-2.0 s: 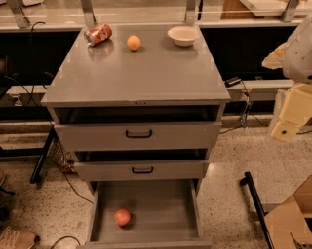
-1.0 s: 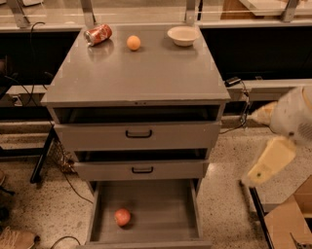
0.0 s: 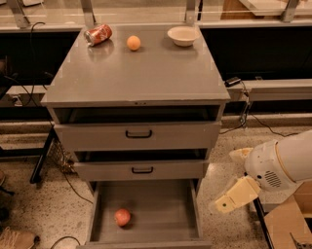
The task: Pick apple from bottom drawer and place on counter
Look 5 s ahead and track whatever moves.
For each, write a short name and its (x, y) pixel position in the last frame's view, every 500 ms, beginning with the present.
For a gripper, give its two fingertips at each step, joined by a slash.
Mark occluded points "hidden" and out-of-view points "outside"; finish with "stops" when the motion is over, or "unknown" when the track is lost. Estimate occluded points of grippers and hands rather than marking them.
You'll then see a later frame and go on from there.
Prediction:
robot gripper with yellow fingers: (214, 209)/(230, 154) (204, 214)/(224, 165) (194, 220)/(218, 176) (186, 224)/(212, 185) (182, 226)/(205, 189) (175, 229)/(196, 192) (166, 232)/(183, 194) (154, 237)/(167, 199) (149, 239)/(161, 202) (143, 238)/(153, 199) (136, 237)/(143, 197)

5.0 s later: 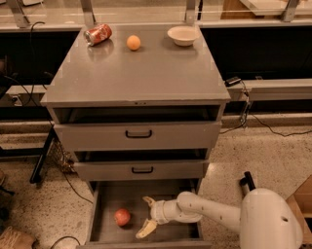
red apple: (122, 217) (122, 217) (122, 217) (122, 217) (122, 217) (122, 217) (122, 217) (127, 214) (131, 211) (138, 207) (148, 202)
robot gripper with yellow fingers: (136, 237)/(143, 197) (132, 236)/(138, 197) (128, 236)/(133, 196) (124, 233)/(127, 195) (124, 232)/(126, 195) (123, 231)/(124, 197) (120, 229)/(120, 202) (124, 226)/(124, 201) (128, 223)/(127, 200) (135, 219)/(133, 197) (144, 214)/(143, 192)

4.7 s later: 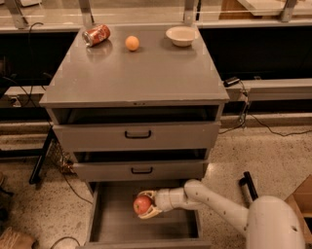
red apple: (143, 205) (151, 201) (160, 195) (173, 184) (187, 170) (192, 164) (202, 143) (218, 114) (222, 98) (219, 86) (212, 71)
robot gripper with yellow fingers: (139, 217)/(138, 195) (147, 213)/(146, 191) (156, 208)/(155, 184) (168, 198)/(168, 172) (180, 184)/(182, 156) (185, 178)/(186, 150) (195, 159)/(196, 129) (210, 130)/(211, 98) (214, 115)/(215, 82) (212, 104)/(213, 70) (205, 88)/(207, 55)

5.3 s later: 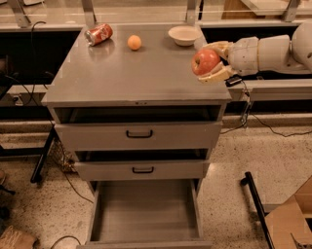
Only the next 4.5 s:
red apple: (206, 63) (199, 63) (192, 63) (187, 63) (185, 64) (184, 64) (184, 63) (181, 61) (179, 58) (177, 57)
robot gripper with yellow fingers: (198, 80)/(201, 48) (190, 78)/(195, 49) (182, 76)/(189, 51) (175, 74)/(184, 53) (174, 74)/(183, 53) (173, 74)/(182, 53) (172, 74)/(181, 53) (176, 75)/(187, 48) (180, 76)/(192, 43) (183, 77)/(196, 40)

